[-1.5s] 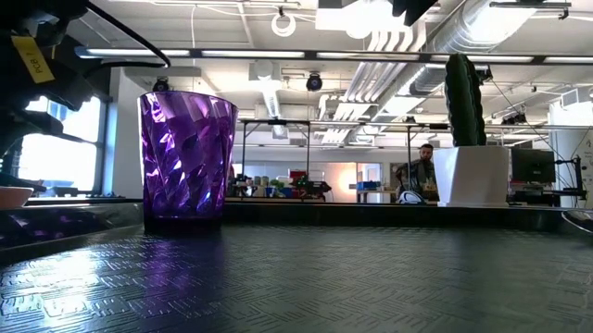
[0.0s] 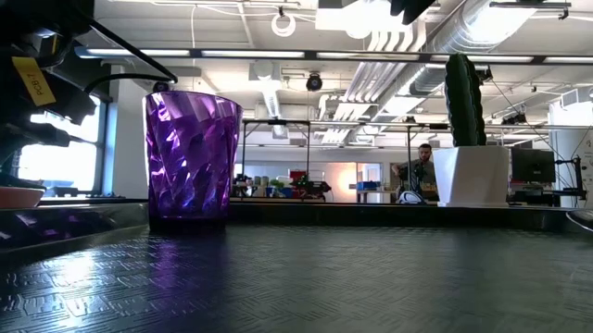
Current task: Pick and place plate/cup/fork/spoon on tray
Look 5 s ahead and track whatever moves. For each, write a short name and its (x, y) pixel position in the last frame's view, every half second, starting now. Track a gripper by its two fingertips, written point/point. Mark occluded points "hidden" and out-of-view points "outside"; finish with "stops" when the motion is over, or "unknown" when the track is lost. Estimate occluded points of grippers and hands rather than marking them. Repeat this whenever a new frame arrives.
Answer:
terracotta plate: (13, 199) (12, 187) (11, 174) (21, 116) (37, 46) (68, 14) (109, 7) (165, 7) (222, 7) (271, 7) (289, 5)
robot's left gripper: outside outside outside outside (23, 36)/(23, 36) outside outside outside outside outside outside
robot's right gripper: (395, 18)/(404, 26) (395, 18)/(404, 26) (396, 18)/(406, 26) (394, 19)/(405, 27) (392, 19)/(405, 27) (386, 24)/(399, 31) (386, 38)/(397, 44) (391, 33)/(404, 44) outside/(382, 18) outside/(366, 0) outside/(367, 5)

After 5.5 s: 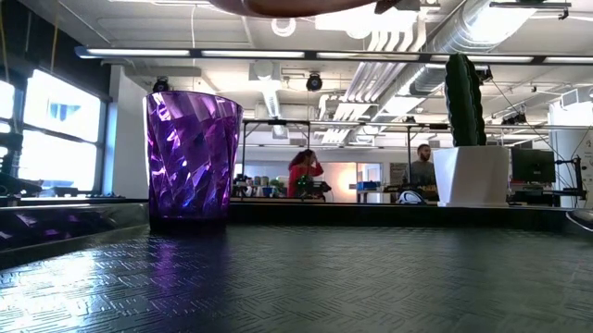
terracotta plate: (296, 2) (310, 3) (317, 3) (372, 13) (418, 22) (423, 31) (428, 39) (428, 72) (419, 140) (411, 208) (408, 236)
robot's right gripper: outside/(378, 14) (378, 9)/(379, 10) (379, 10)/(379, 10) (381, 11)/(381, 11) (414, 24)/(414, 24) (451, 44)/(451, 44) (465, 85)/(465, 85) (462, 112)/(462, 112) (459, 174)/(459, 174) (465, 207)/(465, 207) (458, 207)/(458, 207)

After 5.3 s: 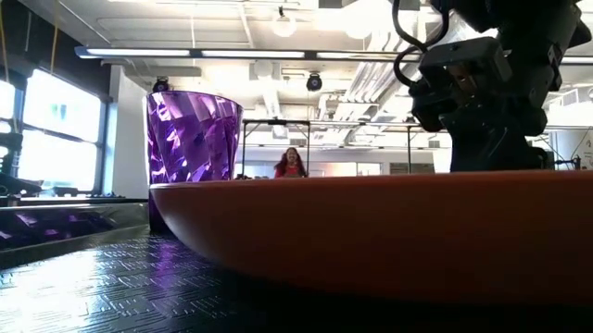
robot's left gripper: outside outside outside outside outside outside (211, 3)/outside (205, 12)/(208, 9) stops
robot's right gripper: (453, 206)/(455, 208) (450, 204)/(456, 210) (452, 190)/(459, 197) (437, 180)/(447, 188) (373, 124)/(381, 130) (356, 122)/(364, 127) (316, 99)/(327, 112) (308, 48)/(316, 60) (325, 121)/(338, 126) (324, 170)/(338, 172) (329, 205)/(343, 205)

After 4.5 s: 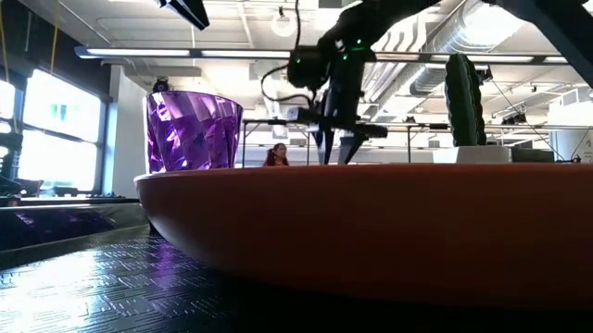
fork with pink handle: hidden hidden hidden hidden hidden hidden (354, 128) (414, 90) (447, 68) (500, 58) (550, 71)
robot's right gripper: (324, 170)/(338, 172) (329, 205)/(343, 205) (329, 213)/(343, 213) (334, 215)/(337, 215) (334, 215)/(335, 215) (324, 186)/(326, 186) (342, 118)/(344, 119) (406, 92)/(408, 92) (428, 71)/(431, 72) (482, 64)/(486, 64) (590, 69)/outside

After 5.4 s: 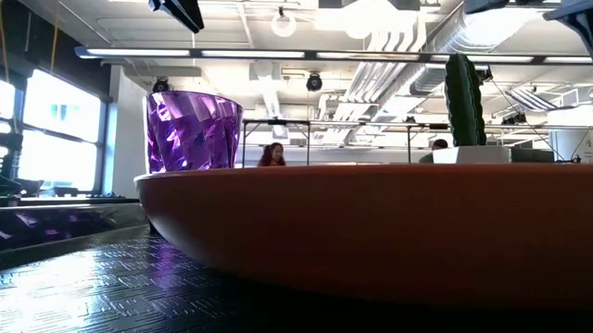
fork with pink handle: (558, 105) (561, 146) hidden hidden hidden hidden hidden hidden hidden hidden hidden
robot's left gripper: (196, 19)/(200, 15) (196, 19)/(200, 15) (197, 19)/(201, 15) (197, 19)/(201, 15) (197, 19)/(201, 15) (197, 19)/(201, 15) (197, 19)/(201, 15) (197, 19)/(201, 15) (199, 19)/(203, 14) (196, 34)/(201, 28) (212, 2)/outside
robot's right gripper: outside outside outside outside outside outside outside outside (479, 83)/(501, 86) outside/(430, 7) outside

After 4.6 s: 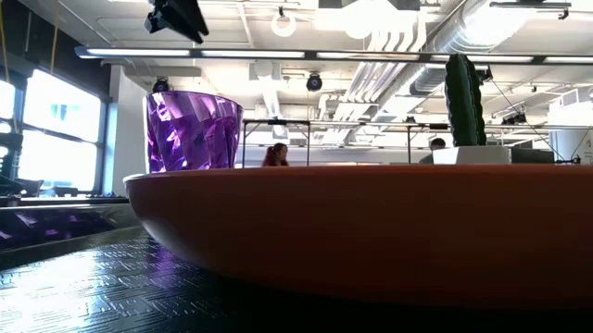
robot's left gripper: (201, 28)/(206, 21) (208, 3)/outside (175, 28)/(174, 15) (159, 53)/(154, 41) (158, 76)/(154, 65) stops
robot's right gripper: outside outside outside outside outside outside outside/(488, 7) (486, 26)/(486, 39) outside/(494, 11) (509, 28)/(498, 43) (506, 61)/(495, 76)

